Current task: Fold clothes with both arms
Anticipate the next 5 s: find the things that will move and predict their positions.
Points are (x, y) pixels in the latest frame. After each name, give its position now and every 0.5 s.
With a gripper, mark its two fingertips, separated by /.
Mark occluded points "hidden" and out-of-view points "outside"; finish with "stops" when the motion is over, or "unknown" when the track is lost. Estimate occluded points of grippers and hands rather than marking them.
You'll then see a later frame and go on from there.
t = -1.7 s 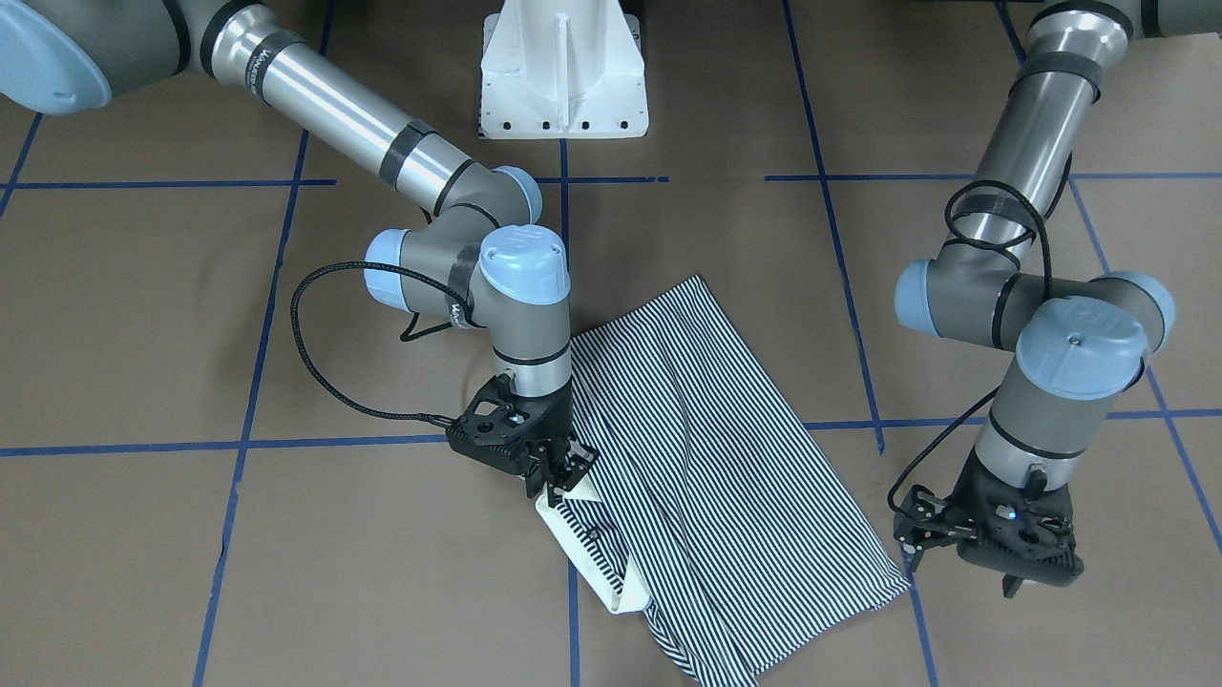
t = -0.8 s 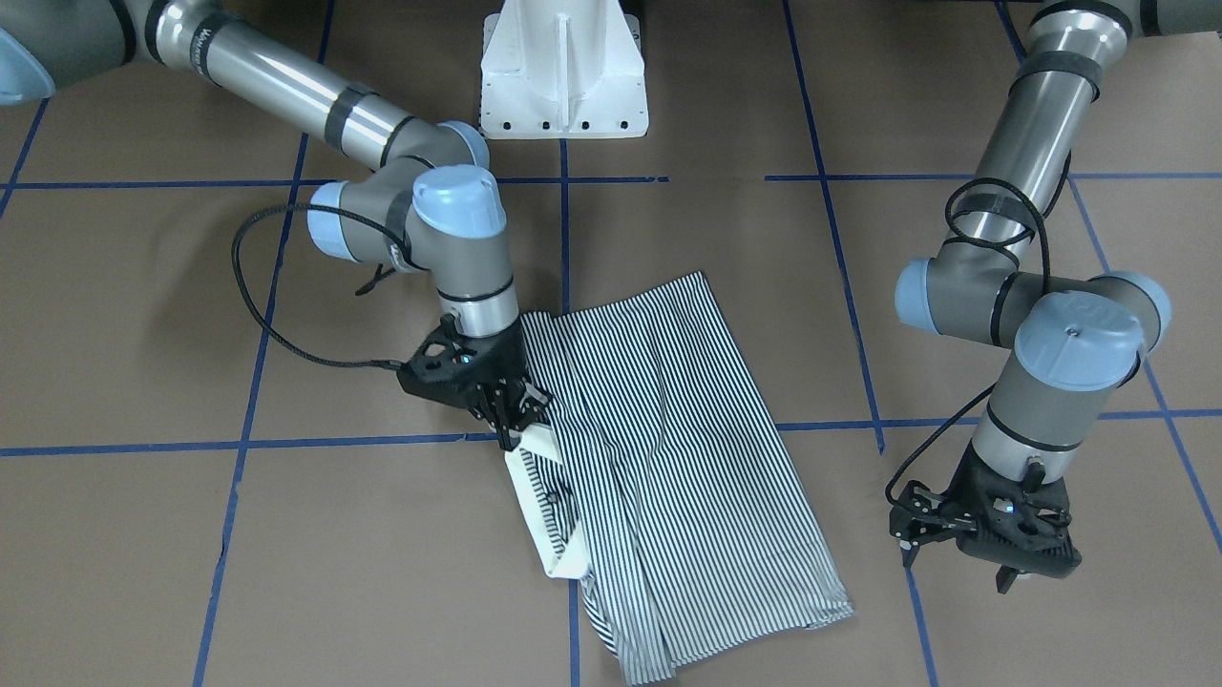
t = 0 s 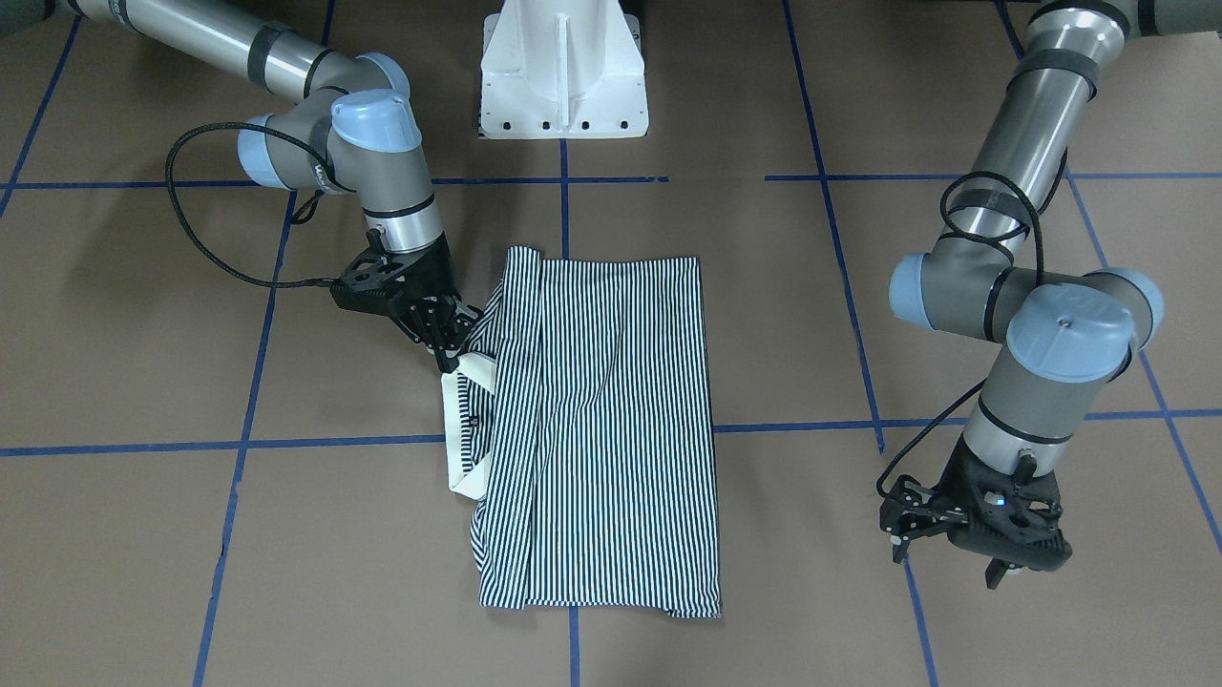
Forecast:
robot's left gripper: (985, 582)/(899, 558) (983, 578)/(896, 553) (982, 576)/(896, 552) (982, 575)/(896, 551) (982, 574)/(896, 550) (982, 570)/(897, 546) (985, 565)/(899, 540) (985, 564)/(900, 540) (980, 563)/(896, 538) (967, 557)/(884, 534) (964, 556)/(881, 533)
robot's right gripper: (452, 373)/(450, 372) (445, 377)/(443, 377) (434, 380)/(426, 379) (468, 337)/(408, 331) (528, 274)/(461, 269) (519, 258)/(487, 261) (530, 265)/(504, 270) (515, 269)/(496, 272) (508, 268)/(499, 269) (518, 261)/(506, 263) (521, 257)/(505, 260)

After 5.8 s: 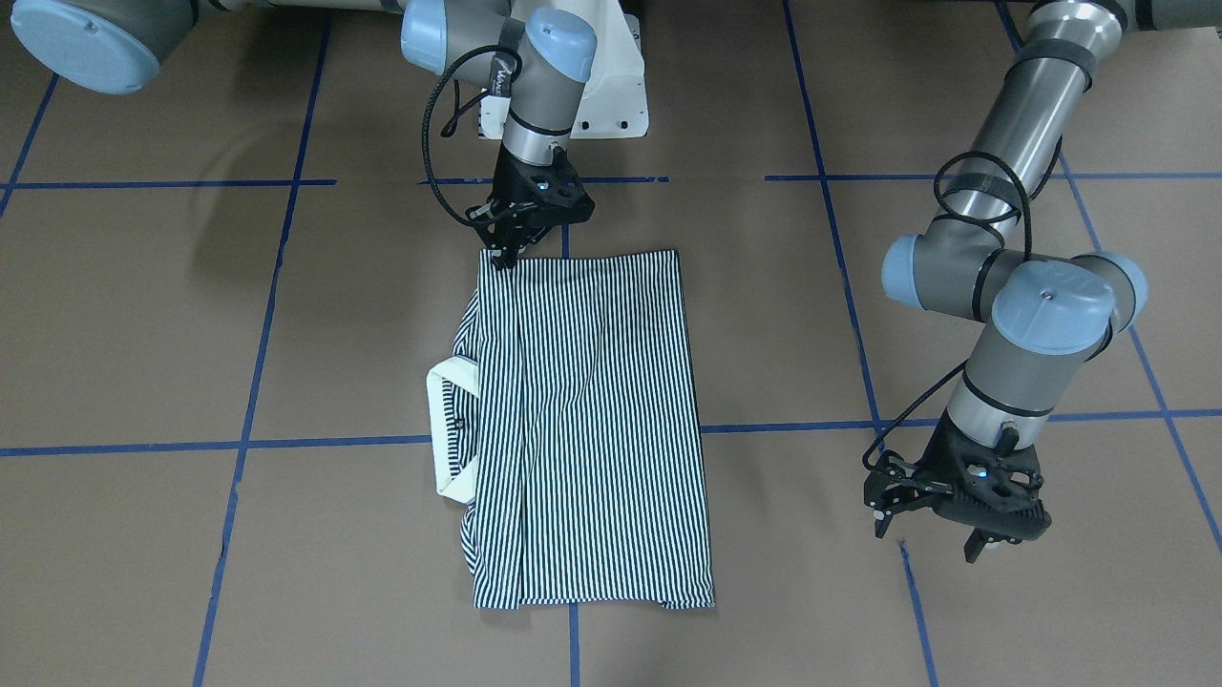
robot's left gripper: (964, 556)/(881, 533) (962, 556)/(880, 532) (959, 554)/(877, 531) (948, 550)/(866, 526) stops
robot's right gripper: (508, 268)/(498, 269) (483, 270)/(482, 270) (444, 260)/(444, 260) (454, 270)/(421, 272) (483, 315)/(422, 318) (478, 330)/(440, 333) (474, 332)/(440, 334) (435, 342)/(408, 345) (420, 335)/(386, 339) (478, 340)/(443, 343) (481, 338)/(446, 341)

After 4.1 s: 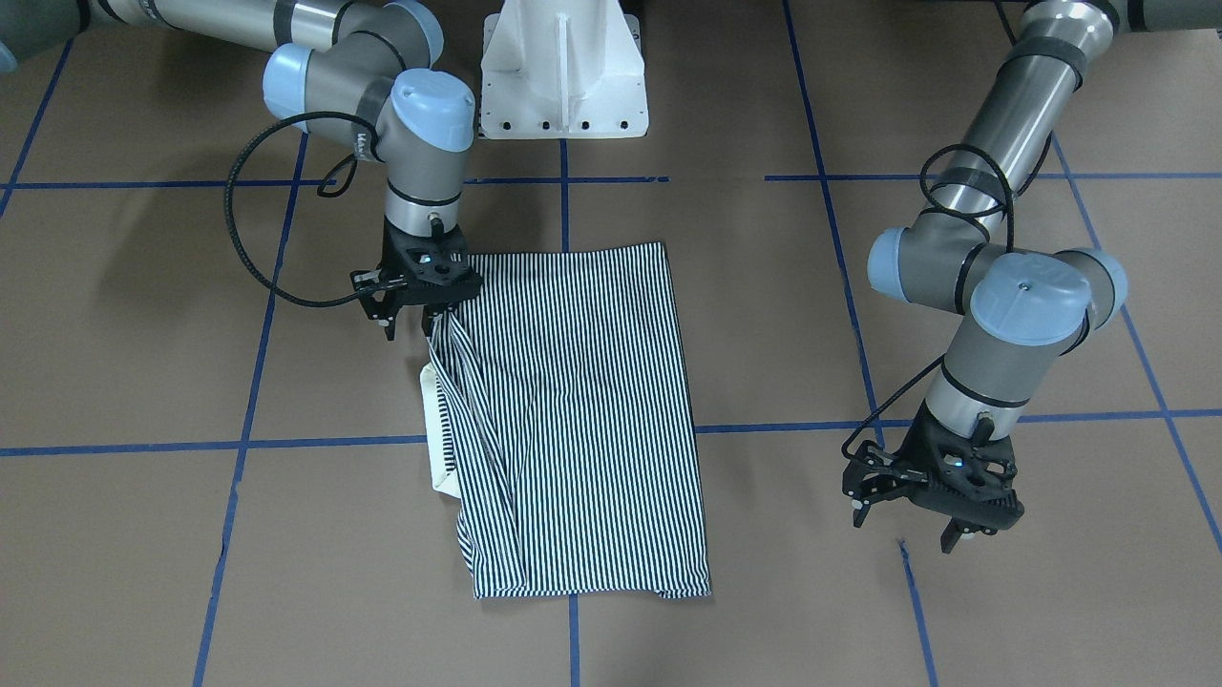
robot's right gripper: (427, 335)/(393, 339) (482, 340)/(446, 343) (480, 338)/(445, 341) (460, 348)/(430, 351) (409, 357)/(378, 360) (462, 349)/(431, 352) (494, 341)/(468, 344) (478, 337)/(459, 340) (471, 338)/(449, 342) (459, 343)/(452, 344) (435, 343)/(435, 343)

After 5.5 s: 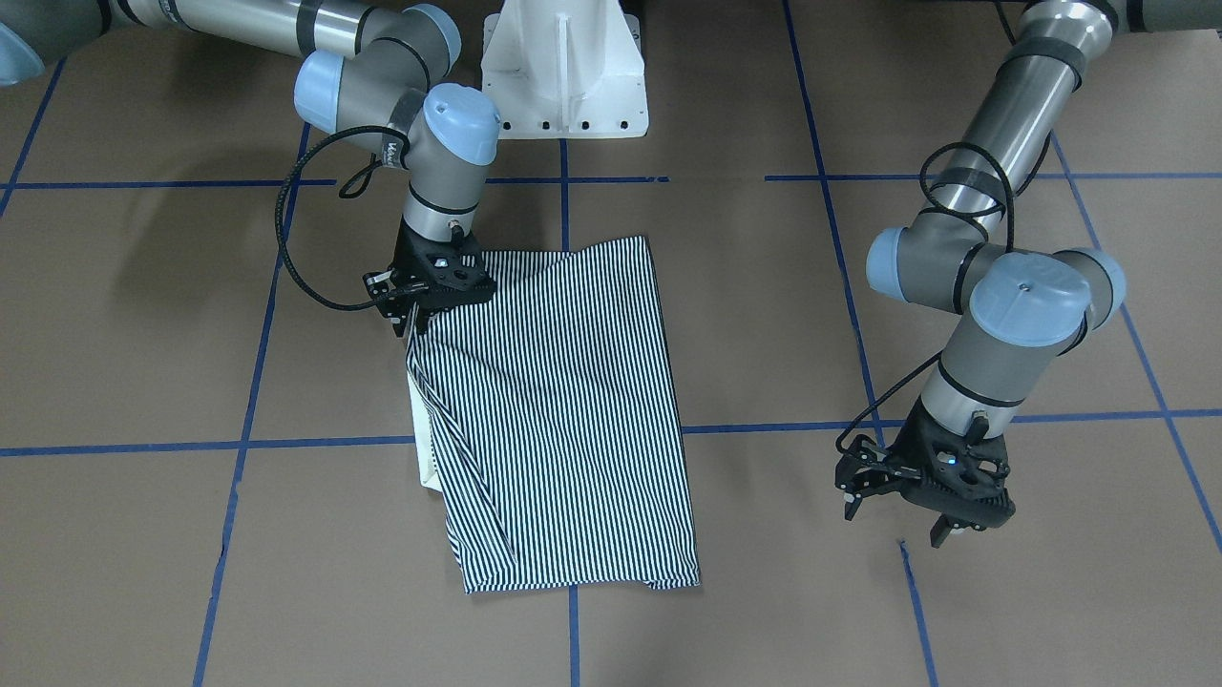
robot's left gripper: (929, 541)/(850, 516) (927, 540)/(848, 515) (910, 531)/(834, 503) (903, 523)/(828, 494) (901, 522)/(827, 493) (898, 522)/(823, 492) (896, 520)/(821, 489) (892, 519)/(817, 486) (889, 517)/(812, 484) stops
robot's right gripper: (417, 334)/(400, 336) (451, 351)/(385, 358) (479, 399)/(408, 404) (473, 424)/(404, 429) (450, 441)/(380, 447) (389, 475)/(312, 483) (323, 500)/(240, 512) (415, 496)/(334, 504) (458, 483)/(382, 490) (423, 503)/(344, 511) (330, 552)/(242, 561)

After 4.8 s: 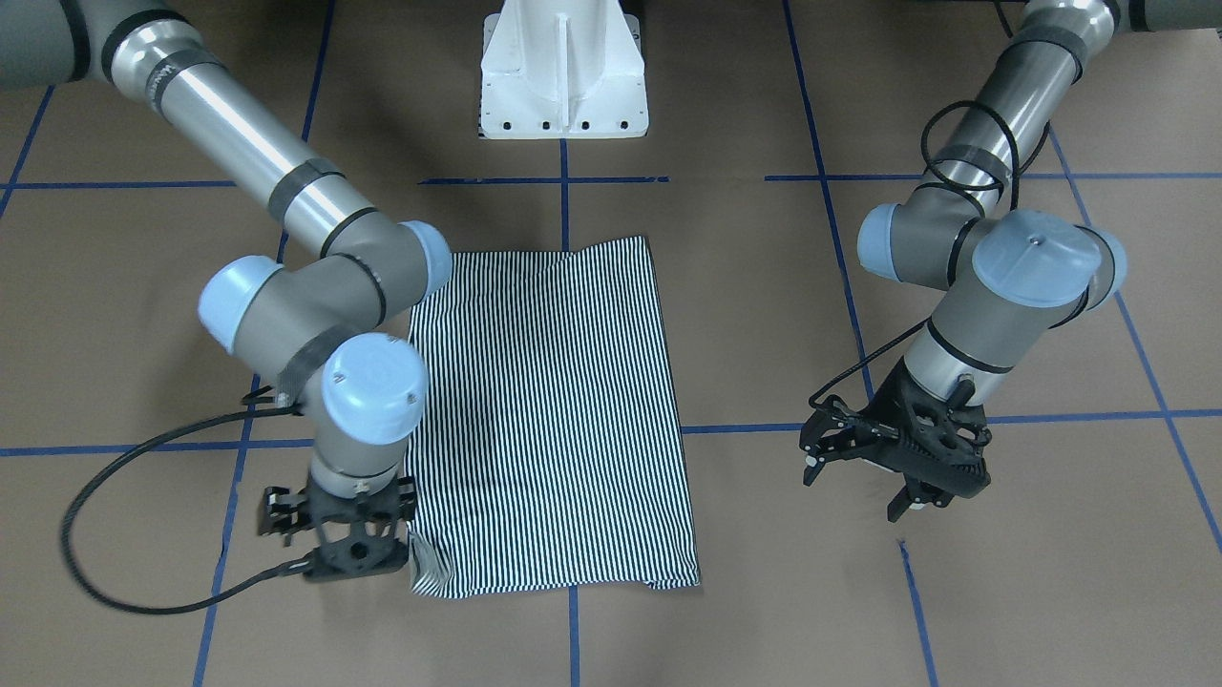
robot's left gripper: (886, 515)/(809, 481) (879, 511)/(801, 477) (814, 428)/(743, 403) (726, 317)/(662, 298) (672, 260)/(615, 254) (655, 262)/(619, 263) (657, 271)/(621, 274) (660, 275)/(625, 278) (652, 263)/(618, 266) (645, 255)/(611, 257) (645, 254)/(610, 256)
robot's right gripper: (376, 530)/(292, 539) (325, 555)/(235, 564) (357, 459)/(270, 464) (398, 309)/(324, 311) (410, 273)/(357, 271) (412, 282)/(365, 276) stops

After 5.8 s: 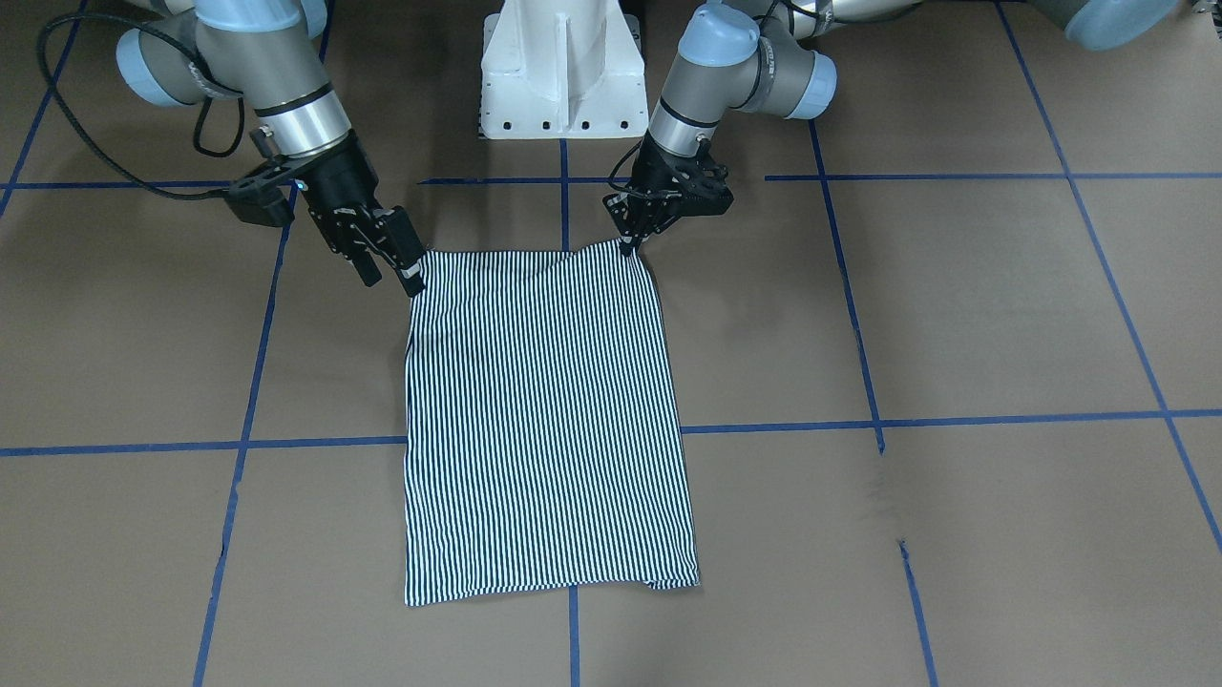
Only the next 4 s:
robot's right gripper: (420, 295)/(377, 285) (473, 304)/(433, 287) (486, 305)/(445, 285) (490, 310)/(450, 289) (487, 304)/(448, 283) (487, 301)/(451, 282) (487, 301)/(452, 281) (485, 296)/(463, 284) (477, 292)/(473, 289)

